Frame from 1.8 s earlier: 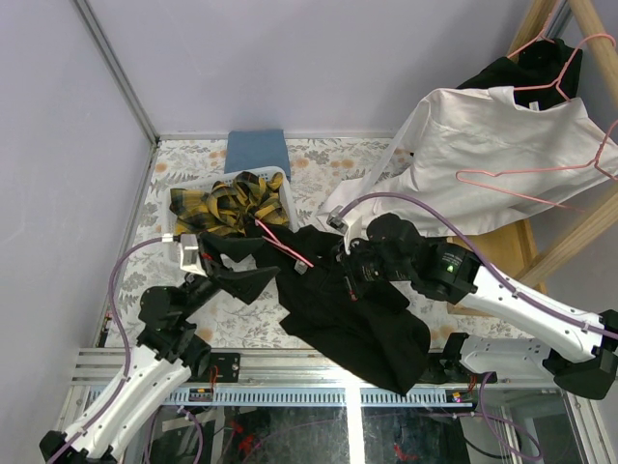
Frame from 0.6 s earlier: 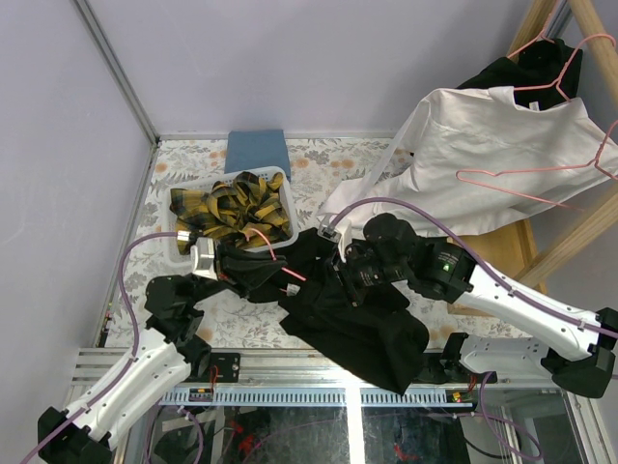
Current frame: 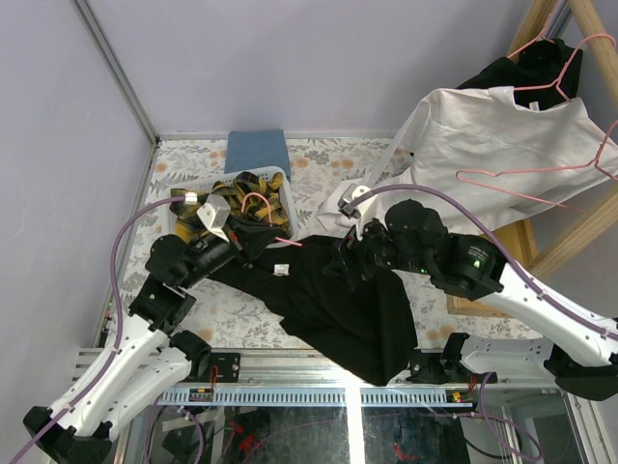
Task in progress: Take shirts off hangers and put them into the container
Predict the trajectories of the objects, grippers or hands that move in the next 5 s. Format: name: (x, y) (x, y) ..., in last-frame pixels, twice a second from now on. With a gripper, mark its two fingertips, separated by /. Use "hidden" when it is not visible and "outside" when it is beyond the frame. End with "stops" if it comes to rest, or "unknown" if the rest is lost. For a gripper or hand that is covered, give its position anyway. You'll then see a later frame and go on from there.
pink wire hanger: (269, 254) (266, 257) (264, 259) (261, 259) (255, 257) (249, 254) (249, 253) (255, 254) (259, 256) (264, 256) (265, 256)
black shirt: (328, 301) (327, 302) (325, 303) (324, 302) (324, 301) (321, 297) (315, 291) stops
left gripper: (281, 229)/(281, 233) (278, 233)/(278, 237) (275, 237)/(275, 241) (271, 236)/(271, 240) (261, 234)/(261, 237) (248, 233)/(248, 237) (239, 236)/(240, 240) (247, 239)/(248, 242) (252, 241)/(253, 244) stops
right gripper: (326, 271)/(353, 289) (324, 275)/(343, 284) (322, 278)/(332, 280) (322, 275)/(330, 276) (334, 273)/(340, 273) (349, 271)/(355, 271) (361, 270)/(366, 270) (354, 267)/(360, 268) (349, 260)/(355, 261) (362, 250)/(368, 251) (373, 239)/(377, 242)

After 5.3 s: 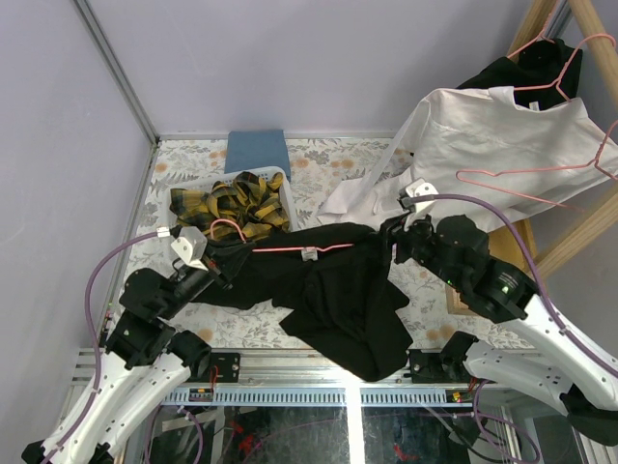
pink wire hanger: (266, 256) (267, 257) (267, 257) (268, 258) (282, 273) (293, 278) (326, 268) (358, 240) (371, 212) (367, 200) (369, 201)
black shirt: (318, 290) (320, 297) (319, 298) (318, 300) (315, 303) stops
left gripper: (255, 243)/(256, 246) (257, 244)/(258, 248) (256, 244)/(257, 248) (255, 245)/(256, 248) (275, 255)/(276, 259) (279, 255)/(284, 266) (262, 238)/(281, 273) (266, 234)/(287, 264) (299, 249)/(322, 279) (329, 266)/(355, 297) (339, 259)/(355, 274)
right gripper: (380, 231)/(382, 236) (365, 243)/(374, 263) (361, 244)/(371, 266) (365, 245)/(378, 277) (318, 274)/(336, 287) (310, 286)/(322, 289) (342, 279)/(345, 283) (367, 252)/(370, 257) (360, 223)/(363, 228) (344, 210)/(347, 215) (346, 212)/(350, 217)

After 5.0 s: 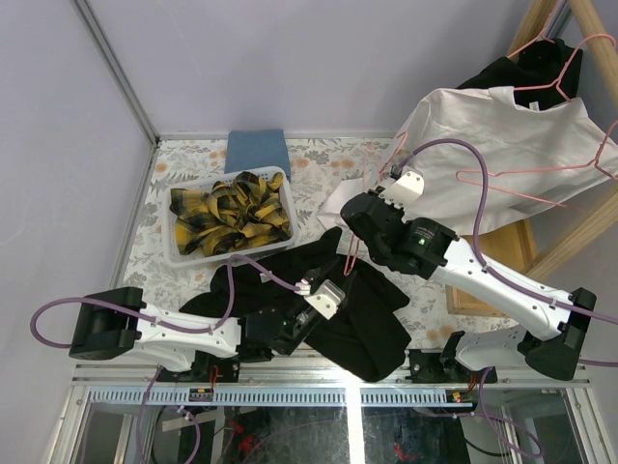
pink wire hanger: (369, 201) (367, 201) (362, 200) (336, 210) (337, 241) (341, 252) (338, 251) (340, 247) (337, 247) (334, 247) (348, 225)
left gripper: (339, 259)/(355, 274) (340, 259)/(350, 265) (327, 254)/(332, 257) (293, 243)/(297, 246) (288, 258)/(291, 262) (290, 267)/(293, 272) (280, 271)/(295, 285) (276, 278)/(292, 289) (277, 274)/(287, 282) (277, 270)/(282, 275) (295, 243)/(297, 247)
right gripper: (346, 212)/(350, 217) (344, 212)/(349, 220) (338, 214)/(346, 231) (365, 223)/(347, 240) (359, 222)/(343, 250) (345, 221)/(350, 244) (351, 215)/(356, 226) (352, 210)/(355, 218) (367, 216)/(357, 229) (382, 221)/(360, 240) (381, 251)/(364, 276)

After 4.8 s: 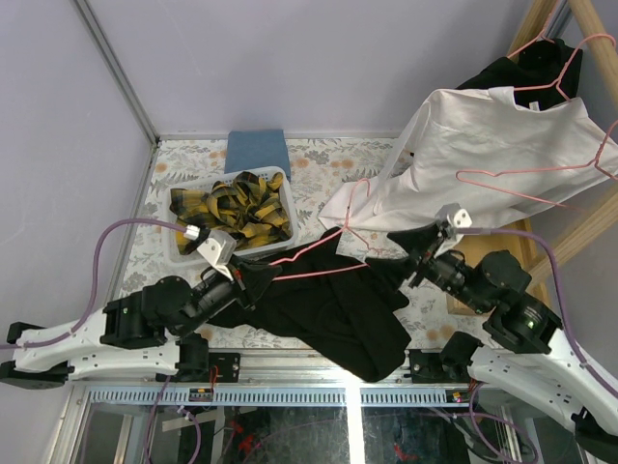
pink wire hanger: (334, 246) (365, 200) (401, 161) (460, 155) (520, 148) (510, 158) (465, 151) (465, 144) (483, 140) (492, 142) (473, 143)
left gripper: (280, 265)/(282, 269) (312, 217)/(314, 221) (347, 175)/(349, 179) (390, 152)/(391, 156) (432, 129)/(433, 134) (424, 138)/(425, 143) (385, 147)/(386, 152) (386, 139)/(387, 144) (402, 126)/(403, 131) (411, 123)/(412, 128) (400, 127)/(401, 132)
right gripper: (387, 235)/(366, 259) (373, 270)/(361, 297) (362, 299)/(357, 329) (360, 304)/(356, 333) (358, 310)/(354, 338) (358, 311)/(354, 339) (358, 310)/(354, 339) (357, 309)/(353, 338) (357, 309)/(353, 338) (358, 309)/(353, 338) (362, 302)/(356, 331)

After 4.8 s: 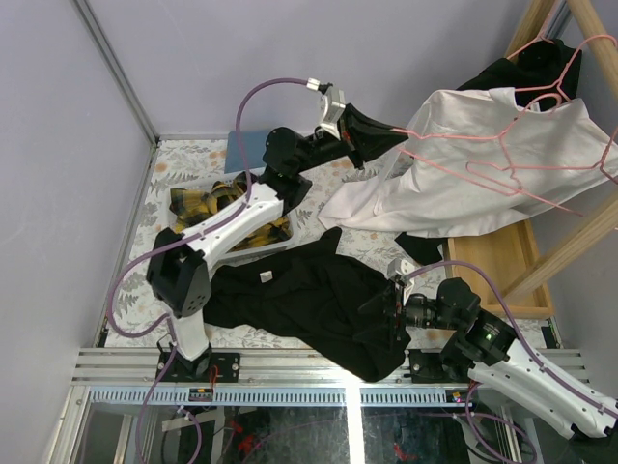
pink wire hanger: (485, 153) (449, 123) (500, 125) (535, 124) (553, 134) (559, 152) (561, 160) stops
left gripper: (408, 132)/(408, 137) (385, 115)/(385, 120) (416, 106)/(417, 111) (441, 100)/(442, 105) (458, 109)/(459, 114) (448, 121)/(453, 143) (369, 148)/(389, 182) (278, 198)/(299, 216) (210, 205)/(234, 232) (181, 210)/(210, 236) (167, 218)/(200, 238)
right gripper: (358, 309)/(353, 338) (369, 286)/(361, 315) (372, 288)/(365, 317) (372, 290)/(364, 319) (371, 290)/(363, 319) (371, 290)/(363, 319) (364, 289)/(354, 315) (328, 268)/(334, 300) (285, 254)/(303, 286) (277, 265)/(298, 292) (290, 279)/(308, 296)

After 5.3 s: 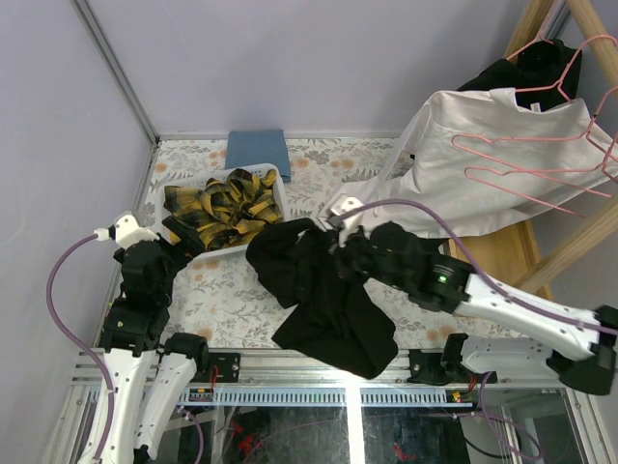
black shirt: (326, 298) (335, 309) (334, 302) (330, 290) (326, 278) (285, 239) (250, 230) (258, 238) (268, 247) (272, 251) (272, 251)
white plastic basket: (223, 214) (223, 214) (223, 214) (223, 214) (223, 214) (223, 214) (223, 214) (235, 218) (248, 222) (254, 224) (254, 224)
yellow plaid shirt: (224, 210) (224, 210) (224, 210) (224, 210) (224, 210) (224, 210) (224, 210) (237, 214) (250, 218) (256, 220) (256, 220)
left gripper: (166, 218)/(199, 238) (169, 218)/(201, 238) (170, 218)/(202, 238) (171, 218)/(202, 238) (172, 218)/(203, 238) (153, 227)/(187, 235) (139, 237)/(174, 238) stops
right gripper: (333, 259)/(338, 264) (324, 285)/(341, 316) (326, 284)/(342, 311) (331, 275)/(341, 291) (337, 266)/(341, 271) (285, 220)/(289, 225) (221, 183)/(225, 188) (226, 198)/(239, 210) (234, 215)/(256, 234) (252, 212)/(274, 239) (308, 239)/(318, 276)

